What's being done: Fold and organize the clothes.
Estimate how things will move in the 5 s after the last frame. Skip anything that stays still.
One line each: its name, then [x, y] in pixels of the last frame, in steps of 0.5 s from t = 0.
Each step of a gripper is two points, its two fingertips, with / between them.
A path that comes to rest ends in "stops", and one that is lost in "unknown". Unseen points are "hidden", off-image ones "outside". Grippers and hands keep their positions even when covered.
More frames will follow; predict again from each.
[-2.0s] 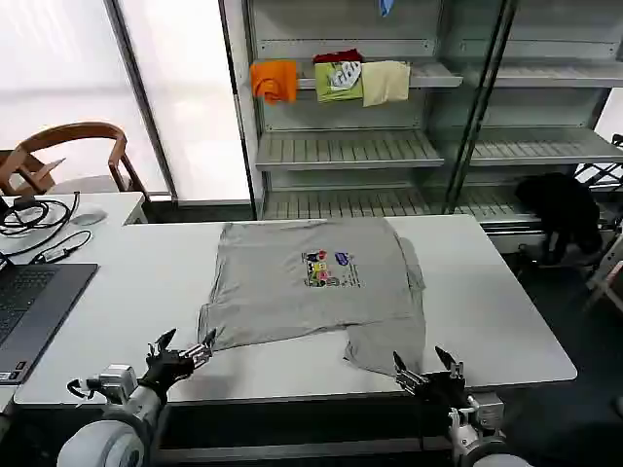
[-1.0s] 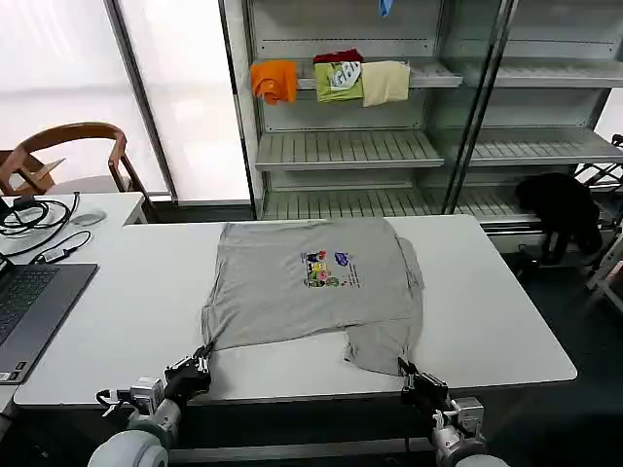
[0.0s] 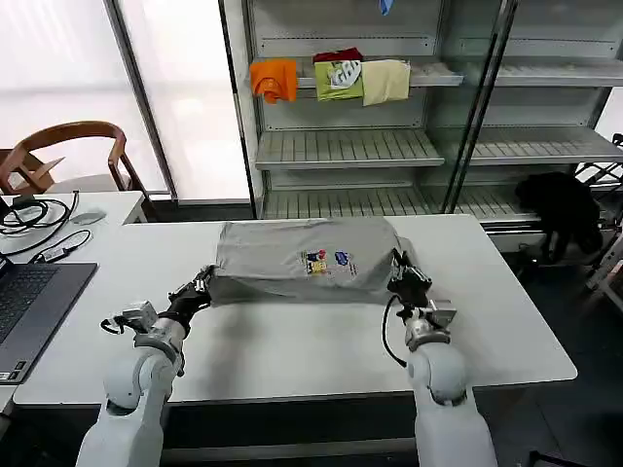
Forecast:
gray printed shirt: [315, 261] [315, 259] [314, 259] [314, 259] [314, 259] [316, 259] [316, 263] [309, 280] [289, 311] [286, 321] [284, 321]
robot's left gripper: [212, 266]/[212, 266] [210, 264]/[223, 262] [200, 263]/[229, 259] [206, 277]/[236, 276] [224, 286]/[224, 286] [222, 290]/[222, 290] [217, 291]/[217, 291] [186, 313]/[186, 313] [155, 351]/[162, 350] [126, 341]/[166, 337] [148, 275]/[185, 273]
robot's right gripper: [390, 233]/[390, 233] [380, 218]/[384, 218] [372, 212]/[401, 209] [371, 249]/[400, 246] [409, 273]/[424, 272] [418, 278]/[418, 278] [416, 283]/[416, 283] [406, 316]/[406, 316] [395, 355]/[402, 354] [378, 325]/[416, 323] [352, 249]/[386, 247]

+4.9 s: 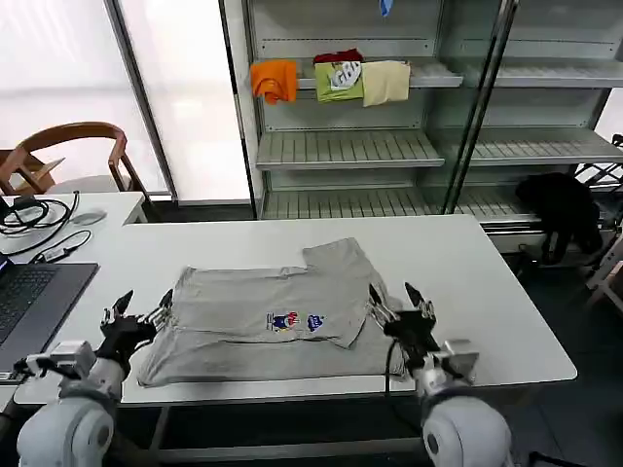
gray printed shirt: [284, 321] [284, 321] [284, 321] [284, 321] [284, 321] [283, 319] [279, 321] [276, 334] [275, 341] stops
robot's left gripper: [139, 285]/[177, 283] [178, 255]/[209, 254] [188, 261]/[217, 262] [189, 266]/[205, 267] [193, 272]/[193, 272] [187, 257]/[187, 257] [180, 261]/[180, 261] [172, 288]/[172, 288] [155, 318]/[183, 315] [160, 330]/[174, 329] [174, 334]/[174, 334]
robot's right gripper: [358, 259]/[394, 257] [345, 237]/[375, 234] [346, 240]/[373, 237] [354, 251]/[354, 251] [351, 256]/[351, 256] [343, 241]/[343, 241] [357, 250]/[357, 250] [374, 289]/[374, 289] [367, 321]/[400, 316] [383, 290]/[420, 287] [390, 277]/[428, 275]

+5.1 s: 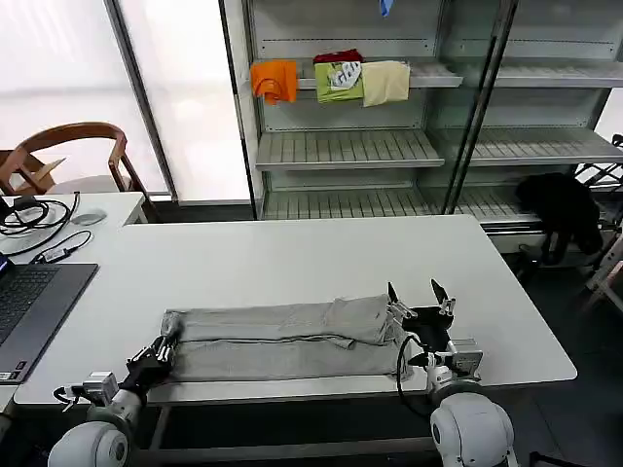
gray printed shirt: [275, 342] [270, 342] [238, 337] [206, 331] [197, 330] [204, 333] [207, 335] [207, 335] [208, 335] [207, 334] [170, 325]
robot's left gripper: [176, 334]/[176, 334] [160, 328]/[160, 328] [43, 279]/[43, 279] [122, 271]/[123, 271] [231, 295]/[232, 295] [256, 311]/[287, 318] [196, 286]/[229, 287] [136, 305]/[169, 304] [158, 319]/[158, 319] [171, 321]/[171, 321] [121, 303]/[121, 303]
robot's right gripper: [391, 276]/[428, 273] [391, 273]/[428, 270] [384, 279]/[420, 275] [391, 287]/[428, 284] [407, 296]/[443, 292] [404, 291]/[440, 287] [396, 287]/[433, 282] stops

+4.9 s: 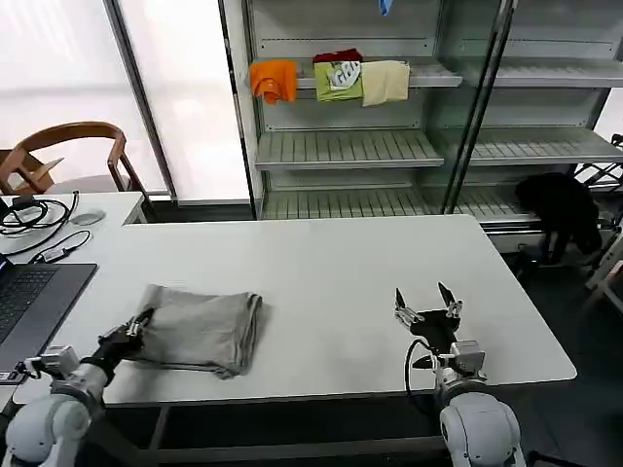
gray printed shirt: [196, 330] [67, 304] [83, 315] [177, 309] [253, 304] [269, 303] [273, 303] [276, 304] [283, 305] [311, 309] [316, 310]
robot's left gripper: [142, 307]/[143, 307] [23, 257]/[24, 257] [101, 278]/[102, 278] [230, 289]/[231, 290] [291, 267]/[322, 267] [272, 253]/[303, 248] [172, 258]/[202, 249] [138, 277]/[168, 265] [132, 292]/[161, 280] [134, 297]/[163, 284] [137, 298]/[167, 286]
robot's right gripper: [397, 284]/[433, 278] [391, 285]/[427, 280] [398, 293]/[434, 287] [403, 295]/[440, 290] [397, 292]/[433, 286] [363, 297]/[397, 293] [339, 300]/[339, 300] [321, 298]/[321, 298] [330, 298]/[330, 298] [348, 304]/[376, 310] [377, 295]/[411, 290]

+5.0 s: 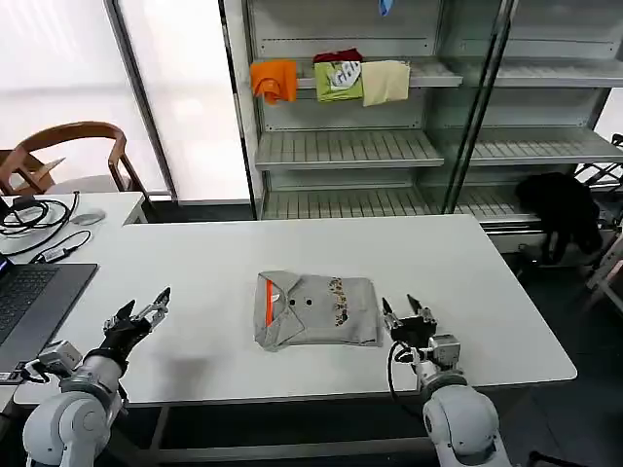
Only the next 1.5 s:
robot's left gripper: [137, 298]/[167, 286] [143, 296]/[175, 289] [153, 294]/[186, 289] [162, 291]/[195, 287]
robot's right gripper: [377, 295]/[411, 290] [429, 286]/[465, 277] [438, 282]/[474, 272] [439, 280]/[475, 269]

